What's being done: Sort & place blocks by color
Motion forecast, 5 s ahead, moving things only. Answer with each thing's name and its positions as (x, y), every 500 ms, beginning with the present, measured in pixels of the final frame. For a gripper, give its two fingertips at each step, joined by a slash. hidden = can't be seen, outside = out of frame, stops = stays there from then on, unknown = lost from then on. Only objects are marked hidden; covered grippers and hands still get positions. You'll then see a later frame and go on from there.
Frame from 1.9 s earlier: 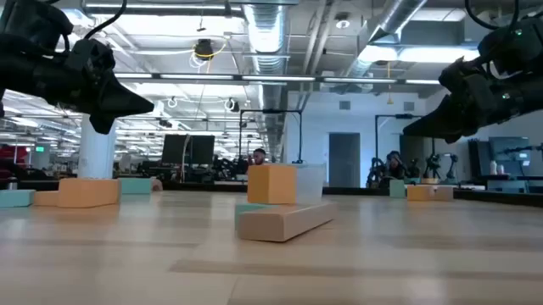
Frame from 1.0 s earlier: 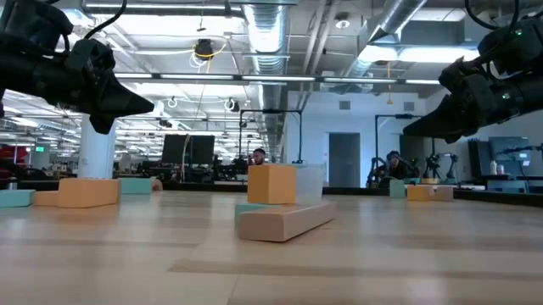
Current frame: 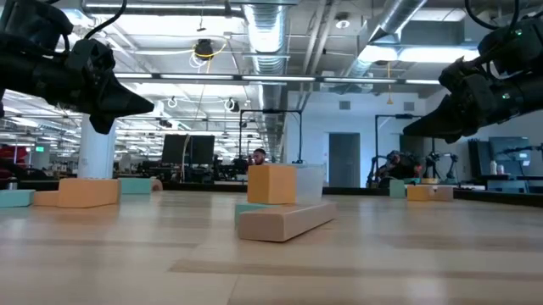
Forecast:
robot's left gripper: (153, 111)/(153, 111) (153, 110)/(153, 110) (154, 106)/(154, 106) (159, 65)/(159, 65) (176, 64)/(176, 64) (159, 77)/(159, 77) (115, 76)/(116, 75) (90, 97)/(95, 92) (90, 89)/(90, 84) (85, 83)/(85, 76) (85, 83)/(85, 76)
robot's right gripper: (403, 131)/(402, 133) (403, 131)/(402, 133) (401, 128)/(401, 130) (396, 71)/(395, 76) (387, 9)/(386, 15) outside (300, 35)/(299, 41) (248, 35)/(247, 47) (145, 50)/(160, 75) (78, 110)/(118, 131) (73, 140)/(112, 150)

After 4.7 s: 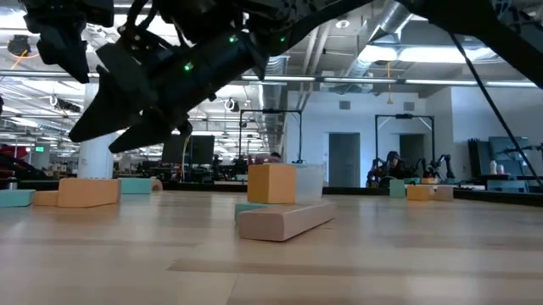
orange rectangular block: (88, 192) (88, 192) (88, 192) (88, 192) (88, 192) (88, 192) (89, 190) (93, 180) (118, 163) (231, 118) (284, 152)
robot's left gripper: (85, 83)/(84, 76) (87, 83)/(86, 76) (87, 84)/(87, 76) (87, 84)/(87, 76) (87, 84)/(87, 76) (87, 84)/(87, 76) (87, 84)/(87, 76) (88, 84)/(88, 76) (88, 84)/(88, 77) (94, 83)/(95, 77) (98, 84)/(102, 78)
robot's right gripper: (72, 132)/(112, 146) (72, 152)/(112, 159) (75, 165)/(115, 169) (71, 160)/(113, 165) (67, 171)/(111, 175) (68, 175)/(112, 179) (70, 177)/(110, 180) (74, 179)/(109, 181) (107, 137)/(136, 149) (230, 111)/(244, 119) (286, 152)/(295, 153)

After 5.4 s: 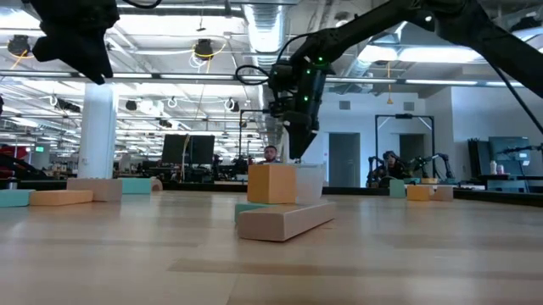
tan block: (440, 193) (440, 193) (440, 193) (440, 193) (440, 193) (441, 193) (429, 166) (407, 122) (496, 39) hidden hidden
robot's left gripper: (103, 84)/(110, 79) (109, 82)/(118, 78) (120, 83)/(127, 80) (120, 89)/(127, 84) (121, 89)/(128, 83) (120, 89)/(127, 84) (120, 89)/(127, 84) (137, 81)/(141, 76) (171, 51)/(172, 42) (189, 15)/outside (198, 33)/(194, 17)
robot's right gripper: (291, 157)/(298, 157) (296, 148)/(304, 149) (342, 117)/(353, 121) (408, 165)/(427, 165) (416, 189)/(436, 187) (427, 191)/(439, 189) (428, 186)/(437, 185) (389, 121)/(398, 126) (471, 24)/(485, 38) outside outside

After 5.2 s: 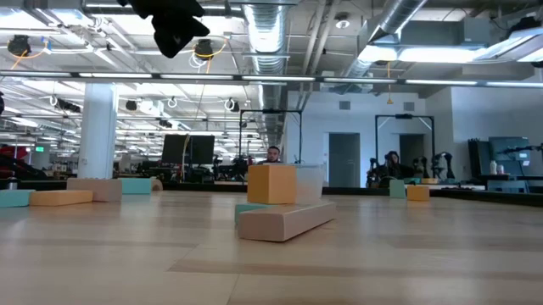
robot's left gripper: (207, 34)/(202, 18) (211, 36)/(207, 20) (190, 67)/(187, 54) (133, 125)/(139, 124) (125, 167)/(132, 169) (128, 185)/(135, 189) (129, 185)/(132, 187) (113, 104)/(115, 94) outside outside outside
robot's right gripper: outside outside (534, 23)/outside (354, 20)/(377, 57) (352, 23)/(368, 61) (359, 21)/(372, 60) (361, 28)/(374, 65) (351, 36)/(363, 70) (329, 47)/(341, 76) (332, 42)/(342, 74) (336, 41)/(345, 73)

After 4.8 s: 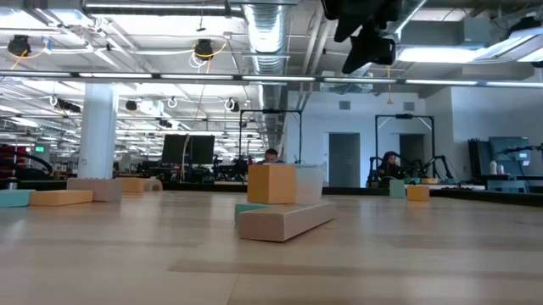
tan block: (94, 190) (94, 190) (94, 190) (94, 190) (96, 190) (132, 142) (197, 9) hidden hidden hidden hidden
robot's left gripper: outside outside (120, 135)/(101, 123) (120, 179)/(87, 177) (113, 194)/(94, 195) (145, 144)/(140, 141) (206, 17)/(205, 0) outside outside outside outside
robot's right gripper: (334, 40)/(344, 73) (341, 37)/(348, 71) (339, 40)/(346, 72) (339, 40)/(346, 72) (343, 36)/(349, 69) (340, 33)/(344, 66) outside/(273, 9) outside outside outside outside

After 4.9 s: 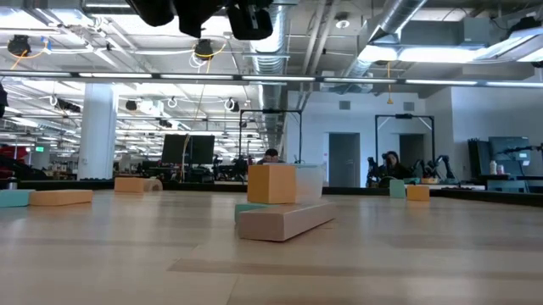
robot's left gripper: outside (271, 15)/outside (215, 113)/(220, 106) (207, 95)/(211, 90) (208, 95)/(211, 91) (208, 95)/(211, 91) (196, 73)/(199, 69) (184, 63)/(186, 57) (180, 79)/(182, 70) stops
robot's right gripper: outside outside outside/(490, 3) outside outside outside outside outside/(318, 42) (296, 111)/(276, 132) (271, 188)/(253, 189) (261, 192)/(253, 191)

